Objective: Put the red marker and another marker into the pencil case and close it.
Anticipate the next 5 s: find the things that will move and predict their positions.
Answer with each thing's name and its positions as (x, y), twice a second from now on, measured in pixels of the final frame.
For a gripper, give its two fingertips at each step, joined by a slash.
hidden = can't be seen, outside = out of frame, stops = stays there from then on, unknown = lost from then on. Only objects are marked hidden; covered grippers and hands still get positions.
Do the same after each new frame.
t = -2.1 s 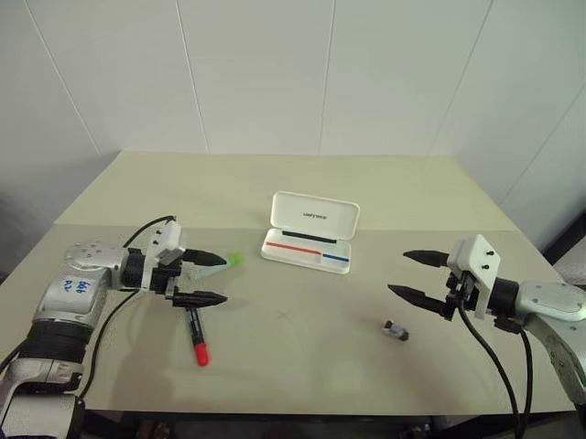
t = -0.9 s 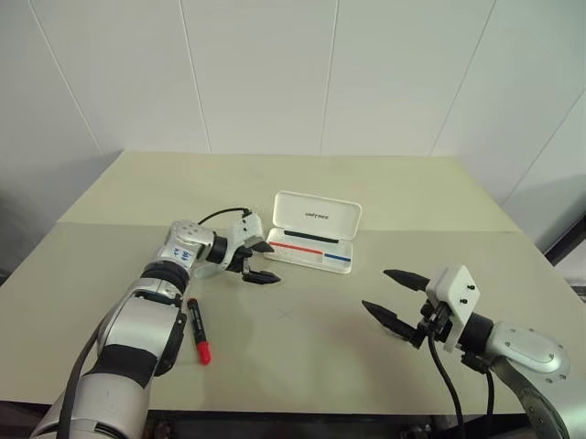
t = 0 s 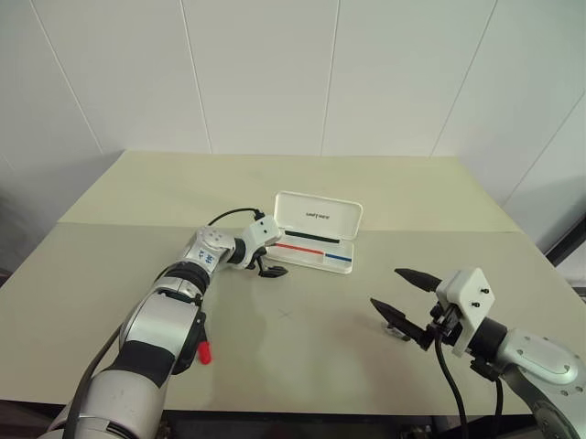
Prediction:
white pencil case: (311, 233) (310, 231) (290, 222) (299, 229) (312, 240) (306, 277) (304, 287) (309, 294) (309, 295) stops
left gripper: (279, 245)/(288, 272) (281, 252)/(291, 273) (282, 255)/(285, 260) (287, 260)/(290, 265) (291, 275)/(292, 279) (278, 314)/(278, 320) (279, 325)/(279, 331) (283, 331)/(283, 337) (262, 303)/(273, 318) (242, 276)/(263, 299) (216, 265)/(246, 285)
right gripper: (395, 270)/(370, 298) (394, 273)/(370, 302) (394, 266)/(369, 294) (392, 262)/(369, 290) (397, 263)/(376, 291) (410, 273)/(392, 303) (420, 304)/(409, 343) (422, 302)/(411, 340) (412, 298)/(403, 335) (402, 293)/(395, 330) (391, 289)/(386, 325)

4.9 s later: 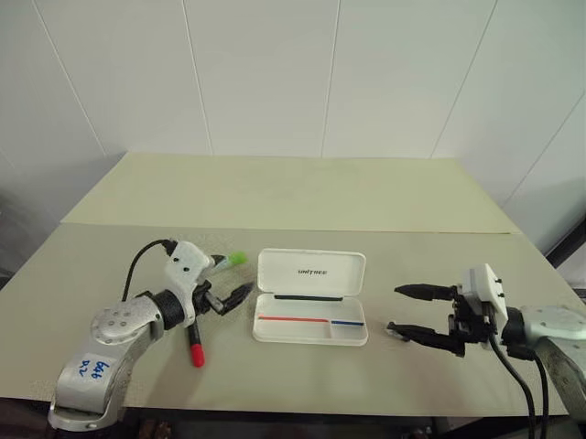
black marker with red cap: (193, 334) (202, 330) (199, 332) (225, 319) (262, 301) (293, 296) (307, 308) stops
left gripper: (226, 257)/(255, 283) (176, 297)/(213, 296) (184, 303)/(199, 302) (223, 298)/(232, 301) (273, 289)/(277, 299) (311, 288)/(314, 303) (326, 286)/(329, 318) (314, 275)/(318, 313) (274, 248)/(281, 285) (203, 249)/(219, 274) (211, 252)/(227, 276)
right gripper: (394, 290)/(387, 326) (381, 286)/(379, 322) (381, 286)/(378, 321) (385, 287)/(381, 322) (389, 290)/(384, 325) (398, 293)/(390, 328) (407, 297)/(395, 331) (408, 297)/(395, 331) (407, 295)/(394, 330) (402, 289)/(391, 323) (403, 296)/(392, 330)

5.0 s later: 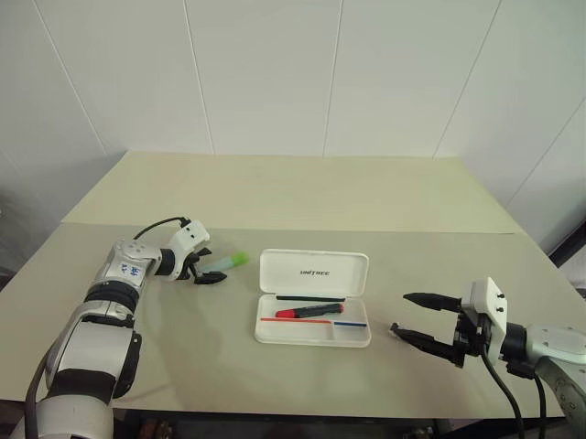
pale marker with green cap: (219, 266) (241, 250) (269, 230) (298, 210) (305, 300) (302, 324) (293, 324) (297, 330) stops
left gripper: (211, 252)/(227, 276) (235, 242)/(247, 263) (261, 227)/(270, 245) (287, 212)/(293, 227) (296, 293)/(298, 312) (295, 314)/(298, 336) (288, 311)/(290, 336) (295, 307)/(294, 350) (294, 292)/(291, 337) (276, 294)/(266, 343) (248, 284)/(243, 330)
right gripper: (403, 296)/(392, 330) (403, 296)/(392, 329) (404, 295)/(392, 328) (405, 294)/(393, 327) (409, 294)/(397, 329) (409, 295)/(397, 328) (409, 299)/(397, 332) (408, 301)/(396, 334) (410, 313)/(392, 340) (404, 322)/(385, 343) (406, 321)/(396, 329)

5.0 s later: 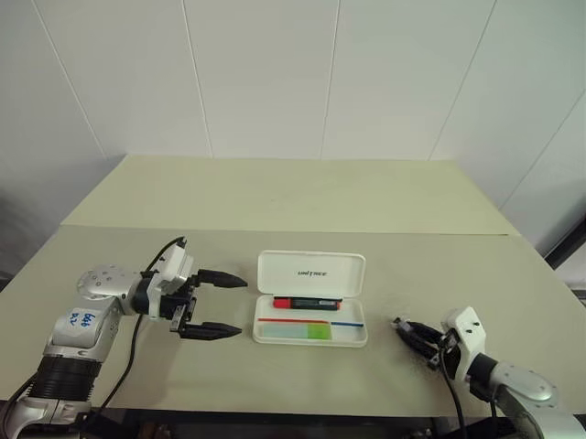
white pencil case: (310, 298) (310, 298) (310, 298) (310, 298) (310, 298) (310, 298) (310, 298) (310, 298) (310, 301) (311, 305) (313, 320)
small black and grey eraser: (405, 327) (393, 294) (356, 319) (354, 323) (350, 335) stops
left gripper: (248, 284)/(243, 330) (248, 282)/(243, 328) (244, 284)/(241, 330) (244, 284)/(241, 330) (246, 284)/(244, 330) (236, 245)/(243, 285) (235, 253)/(235, 256) (254, 246)/(254, 249) (270, 249)/(271, 252) (278, 257)/(279, 261) (291, 292)/(289, 295)
right gripper: (406, 321)/(396, 329) (394, 291)/(385, 298) (358, 315)/(352, 327) (354, 317)/(350, 330) (347, 308)/(343, 340) (379, 281)/(372, 316) (396, 284)/(389, 317) (410, 290)/(406, 326) (439, 273)/(438, 308) (446, 252)/(447, 284) (442, 257)/(446, 290)

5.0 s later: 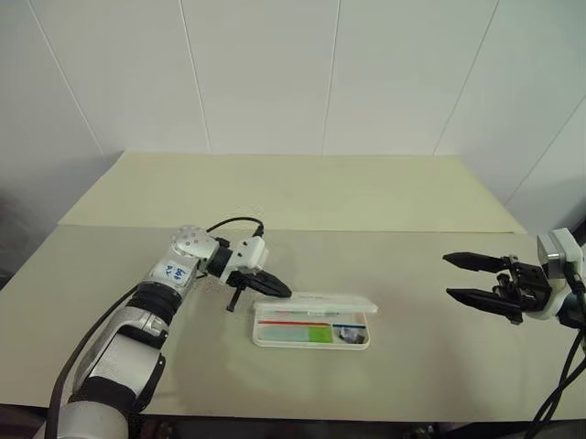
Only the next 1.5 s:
left gripper: (291, 292)/(289, 295) (286, 316)/(283, 319) (289, 300)/(287, 303) (292, 283)/(291, 286)
right gripper: (442, 257)/(446, 290) (441, 259)/(447, 293) (437, 261)/(442, 296) (432, 262)/(438, 299)

